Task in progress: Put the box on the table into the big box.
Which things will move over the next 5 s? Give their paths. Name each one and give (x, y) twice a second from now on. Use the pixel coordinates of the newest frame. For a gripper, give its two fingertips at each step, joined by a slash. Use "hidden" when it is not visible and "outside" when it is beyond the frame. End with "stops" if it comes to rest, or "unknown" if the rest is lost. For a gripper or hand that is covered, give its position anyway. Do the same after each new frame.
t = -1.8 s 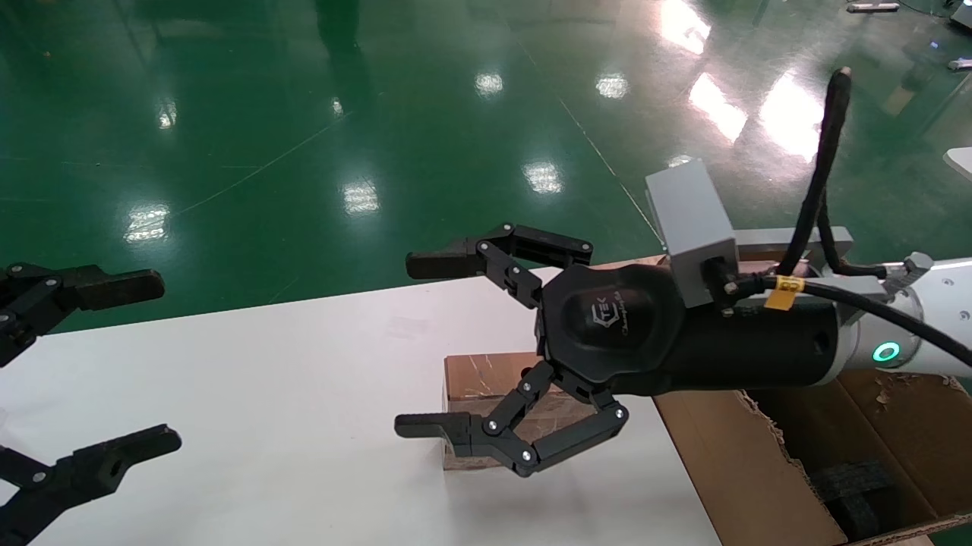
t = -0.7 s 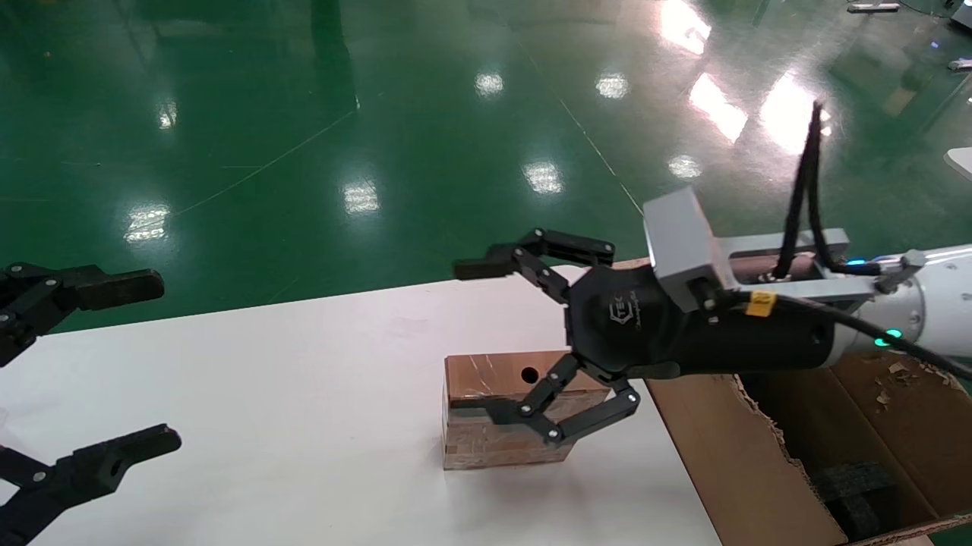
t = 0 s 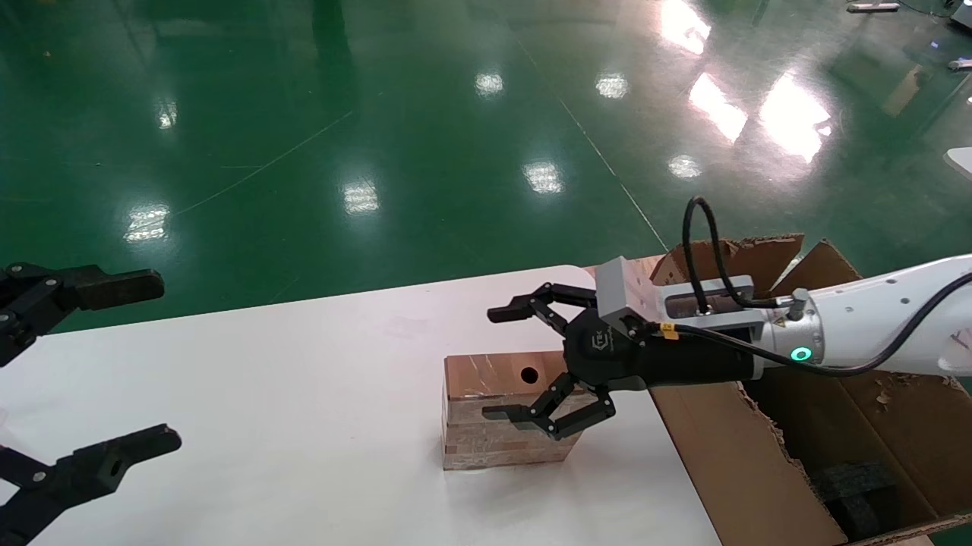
small brown cardboard box with a round hole: (519, 409) (519, 409) (519, 409) (519, 409) (519, 409) (519, 410) (519, 412) (519, 414) (511, 385) (569, 226) (755, 147)
robot's left gripper: (69, 432)/(60, 293) (69, 432)/(60, 293) (69, 432)/(60, 293) (69, 432)/(60, 293) (69, 432)/(60, 293) (69, 431)/(60, 293) (69, 431)/(60, 293) (69, 431)/(60, 293) (69, 431)/(60, 293) (74, 425)/(65, 296) (91, 399)/(83, 310)
robot's right gripper: (485, 397)/(489, 320) (509, 390)/(514, 322) (516, 409)/(520, 341) (522, 423)/(524, 353) (524, 425)/(526, 355) (524, 425)/(526, 355) (523, 425)/(525, 358) (517, 416)/(519, 367) (507, 395)/(508, 365) (532, 189)/(540, 155) (776, 118)/(794, 93)

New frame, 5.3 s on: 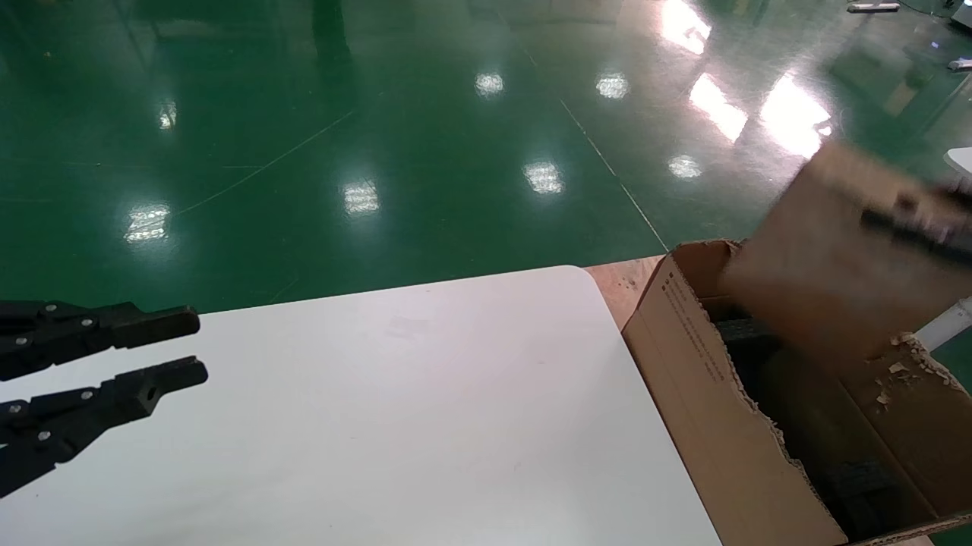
small brown cardboard box with a round hole: (855, 265) (845, 362) (869, 377) (894, 375) (896, 364) (893, 373) (897, 387) (898, 397) (894, 402) (893, 408) (894, 412)
robot's left gripper: (99, 379)/(94, 323) (103, 357)/(101, 342) stops
robot's right gripper: (827, 217)/(844, 198) (826, 311)/(843, 296) (864, 312)/(885, 301) (905, 302)/(931, 294) (914, 291)/(942, 285) (911, 306)/(938, 302) (919, 323)/(947, 320) (915, 339)/(943, 336) (911, 350)/(938, 347) (913, 357)/(940, 355) (912, 363)/(939, 361)

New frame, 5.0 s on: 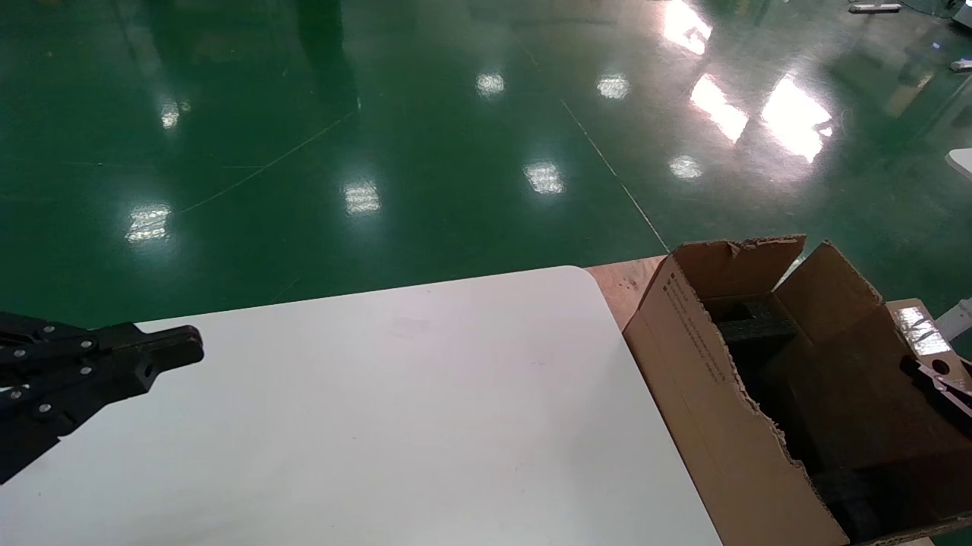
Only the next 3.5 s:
small brown cardboard box with a round hole: (895, 413) (841, 417) (797, 420) stops
robot's left gripper: (103, 352)/(102, 345) (103, 362)/(100, 337) (94, 392)/(87, 314) (77, 421)/(67, 298) (69, 431)/(59, 293) stops
robot's right gripper: (912, 363)/(939, 361) (909, 367)/(945, 364) (889, 349)/(943, 343) (800, 249)/(854, 228) (682, 153)/(735, 111) (666, 147)/(719, 102) (569, 145)/(612, 86) (445, 218)/(473, 116)

